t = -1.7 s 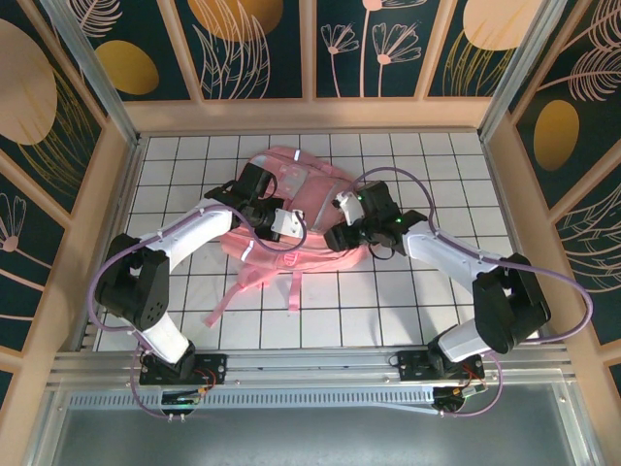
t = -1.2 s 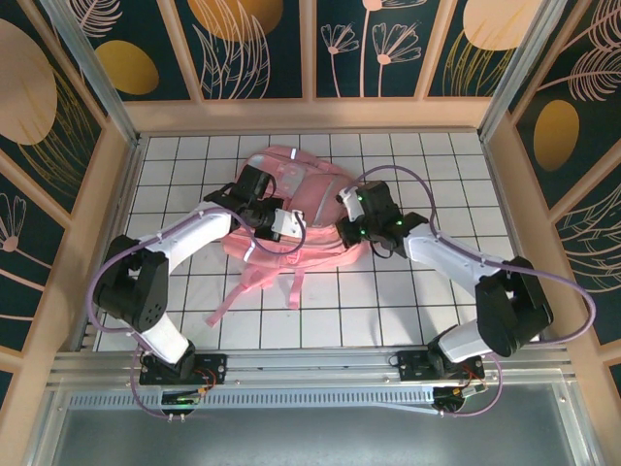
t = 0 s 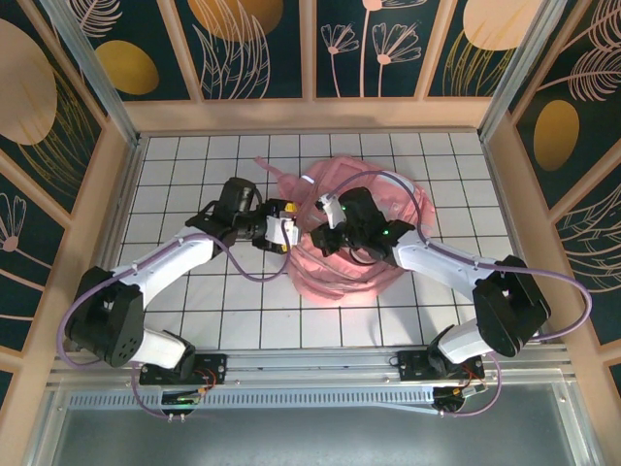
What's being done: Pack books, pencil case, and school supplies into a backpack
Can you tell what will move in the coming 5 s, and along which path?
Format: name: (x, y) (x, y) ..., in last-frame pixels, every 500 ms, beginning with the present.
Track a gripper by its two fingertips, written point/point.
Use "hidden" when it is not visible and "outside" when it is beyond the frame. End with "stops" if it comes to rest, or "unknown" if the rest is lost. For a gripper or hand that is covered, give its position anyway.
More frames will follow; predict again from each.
pink backpack: (355, 227) (355, 229) (349, 229) (339, 227) (329, 224) (330, 226) (331, 226) (332, 225) (332, 224) stops
robot's left gripper: (295, 212)/(292, 240) (309, 215)/(304, 237) (311, 228)/(311, 228) (308, 223)/(308, 223) (283, 216)/(283, 216) (283, 221)/(283, 221) (283, 222)/(283, 222) (300, 233)/(296, 252) (299, 238)/(298, 243) (298, 233)/(298, 233) (295, 230)/(295, 230)
robot's right gripper: (308, 231)/(308, 231) (310, 236)/(310, 236) (314, 236)/(314, 236) (334, 240)/(334, 240) (334, 263)/(343, 261) (299, 248)/(315, 247) (304, 246)/(318, 245) (310, 250)/(310, 250) (311, 251)/(311, 251) (342, 243)/(342, 243) (310, 253)/(322, 250)

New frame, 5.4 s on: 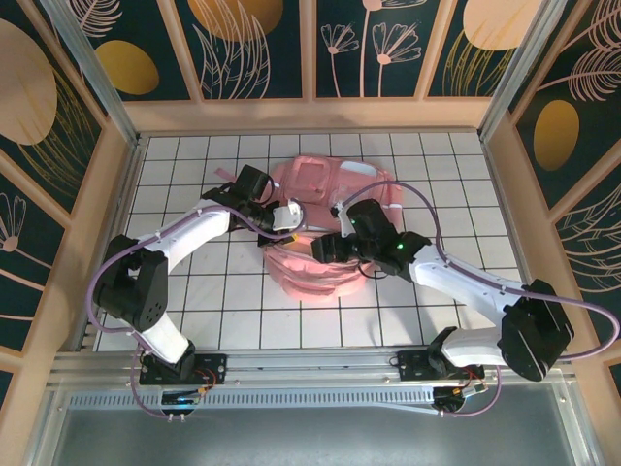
pink backpack: (327, 224) (327, 225) (325, 226) (323, 225) (319, 223) (317, 222) (314, 222) (311, 222) stops
robot's left gripper: (297, 236)/(297, 236) (297, 236)/(297, 236) (295, 238)/(295, 238) (295, 238)/(295, 238) (296, 233)/(296, 233) (292, 230)/(292, 234) (320, 231)/(318, 251) (318, 237)/(318, 237) (320, 234)/(320, 234) (315, 238)/(315, 238) (304, 243)/(304, 246)
robot's right gripper: (311, 243)/(328, 237) (316, 245)/(323, 243) (309, 246)/(313, 245) (307, 244)/(308, 243) (330, 241)/(330, 241) (356, 236)/(356, 236) (333, 244)/(333, 244) (348, 237)/(348, 237) (355, 226)/(355, 226) (363, 223)/(363, 223) (384, 204)/(385, 201)

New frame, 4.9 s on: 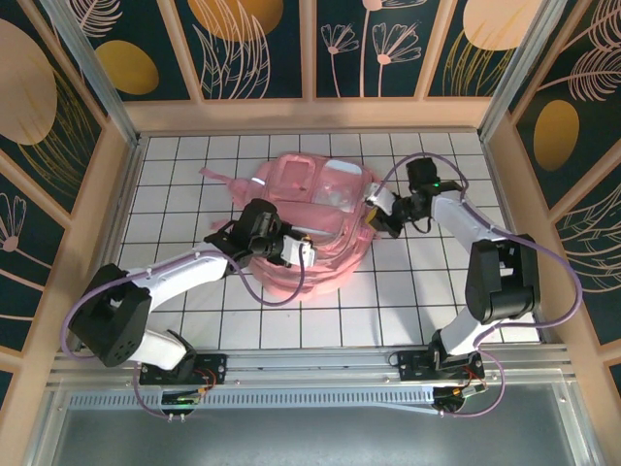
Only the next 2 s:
robot's left gripper: (308, 242)/(308, 243) (272, 186)/(289, 216) (169, 222)/(206, 221) (172, 218)/(207, 214) (171, 214)/(205, 211)
robot's right gripper: (367, 217)/(367, 217) (403, 192)/(438, 180) (417, 227)/(452, 229) (421, 209)/(456, 213) (427, 205)/(461, 211)

